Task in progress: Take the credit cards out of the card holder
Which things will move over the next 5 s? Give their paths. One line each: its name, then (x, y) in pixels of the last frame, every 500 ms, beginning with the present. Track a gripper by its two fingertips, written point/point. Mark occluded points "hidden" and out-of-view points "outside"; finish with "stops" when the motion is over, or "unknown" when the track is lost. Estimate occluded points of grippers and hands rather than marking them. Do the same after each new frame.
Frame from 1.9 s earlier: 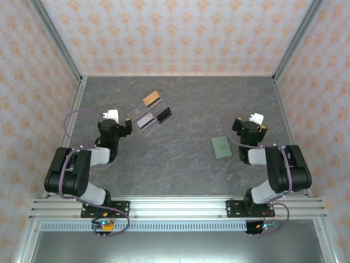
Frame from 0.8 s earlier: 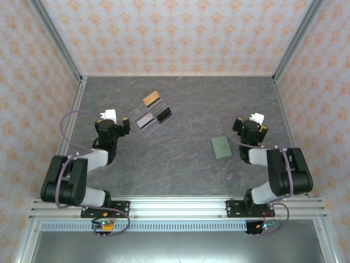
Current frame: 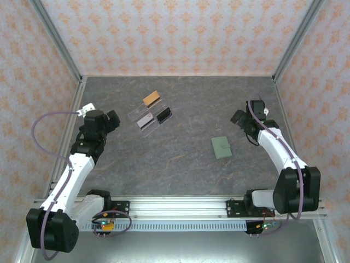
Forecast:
green card holder: (221, 147) (221, 147) (214, 148) (190, 142) (185, 140) stops
robot's left gripper: (91, 124)/(110, 114) (95, 127)/(113, 118) (105, 128)/(123, 119) (137, 133)/(154, 126) (162, 138)/(173, 132) (171, 140)/(177, 136) (177, 141)/(181, 138) (180, 139)/(182, 137) stops
robot's right gripper: (238, 118)/(253, 129) (224, 136)/(235, 142) (216, 146)/(225, 150) (185, 138)/(193, 141) (193, 140)/(201, 141) (194, 142)/(200, 143) (194, 142)/(200, 143) (194, 142)/(199, 144) (194, 140)/(203, 142) (189, 139)/(196, 141) (188, 137)/(194, 138)

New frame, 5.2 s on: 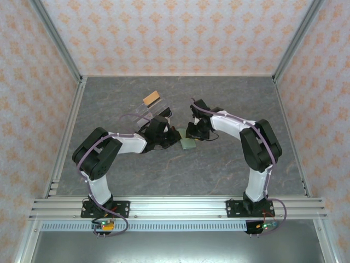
robot's left gripper: (181, 137)/(181, 137) (180, 139)/(180, 139) (180, 139)/(180, 139) (180, 139)/(180, 139) (181, 138)/(181, 138) (179, 139)/(179, 139) (180, 139)/(180, 139) (180, 139)/(180, 139) (181, 139)/(181, 139) (179, 140)/(179, 140) (174, 142)/(182, 137)
robot's right gripper: (190, 137)/(195, 138) (196, 133)/(202, 134) (185, 137)/(192, 137) (190, 136)/(190, 136) (193, 136)/(193, 136) (207, 136)/(207, 136) (186, 134)/(192, 135) (190, 138)/(190, 138) (193, 138)/(193, 138) (205, 137)/(205, 137) (195, 137)/(201, 137)

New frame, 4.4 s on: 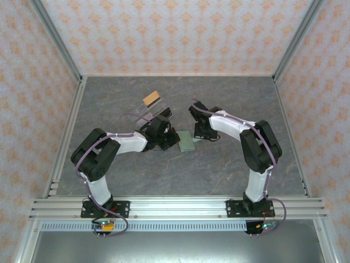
green card holder: (186, 141) (185, 141) (184, 142) (184, 142) (182, 142) (178, 142) (183, 141) stops
robot's left gripper: (179, 140)/(179, 140) (174, 142)/(182, 138) (165, 140)/(176, 134) (156, 139)/(169, 131) (147, 137)/(162, 128) (148, 136)/(162, 128) (176, 136)/(181, 134) (190, 136)/(190, 136) (189, 137)/(189, 137) (175, 137)/(181, 134) (170, 140)/(178, 137)
robot's right gripper: (205, 136)/(205, 136) (196, 137)/(201, 137) (191, 132)/(201, 132) (192, 137)/(196, 136) (189, 132)/(189, 132) (187, 130)/(187, 130) (205, 136)/(205, 136) (205, 133)/(211, 134) (198, 135)/(200, 136) (198, 139)/(200, 140) (198, 139)/(201, 140)

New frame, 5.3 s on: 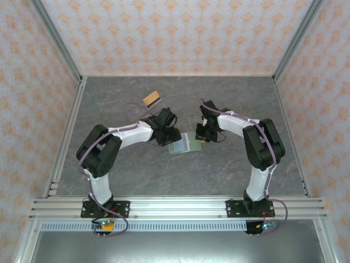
robot's left gripper: (171, 141)/(178, 138) (176, 140)/(182, 137) (183, 137)/(190, 133) (186, 137)/(192, 133) (170, 137)/(178, 133) (170, 141)/(177, 138) (171, 141)/(176, 138) (171, 141)/(175, 139) (174, 141)/(179, 138) (177, 140)/(180, 138) (182, 138)/(185, 136)
robot's right gripper: (198, 139)/(201, 140) (198, 139)/(201, 140) (199, 138)/(203, 139) (201, 131)/(205, 132) (191, 138)/(195, 140) (191, 139)/(196, 140) (191, 139)/(196, 140) (191, 139)/(196, 140) (191, 139)/(196, 140) (191, 139)/(196, 140) (193, 136)/(198, 137)

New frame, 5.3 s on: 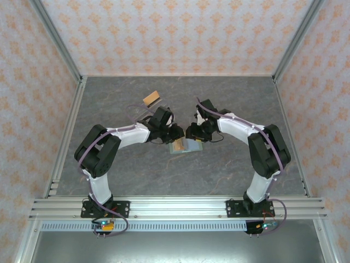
robot's left gripper: (181, 137)/(184, 136) (181, 138)/(182, 137) (173, 137)/(179, 134) (177, 140)/(182, 137) (185, 138)/(189, 136) (192, 135)/(198, 131) (177, 131)/(182, 127) (174, 138)/(177, 136) stops
robot's right gripper: (188, 138)/(194, 139) (186, 145)/(192, 146) (189, 146)/(192, 146) (189, 146)/(192, 146) (192, 142)/(198, 143) (199, 138)/(205, 139) (189, 138)/(194, 140) (185, 137)/(188, 138) stops

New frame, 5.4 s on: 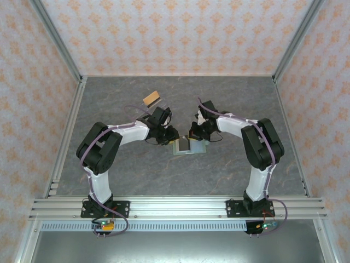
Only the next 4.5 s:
black credit card: (184, 143) (187, 142) (187, 142) (188, 142) (188, 142) (190, 141) (193, 131) (180, 114) (178, 105) (173, 104)
robot's left gripper: (175, 140)/(178, 138) (178, 139)/(180, 138) (175, 139)/(178, 138) (181, 141)/(183, 140) (182, 142)/(183, 141) (181, 141)/(184, 140) (169, 133)/(179, 127) (163, 121)/(173, 111) (171, 112)/(174, 106) (174, 108)/(174, 108)
robot's right gripper: (190, 138)/(190, 138) (193, 137)/(193, 137) (190, 137)/(195, 138) (189, 137)/(194, 138) (189, 139)/(193, 140) (195, 139)/(195, 139) (198, 127)/(198, 127) (185, 111)/(185, 111) (183, 103)/(183, 103) (183, 103)/(184, 106)

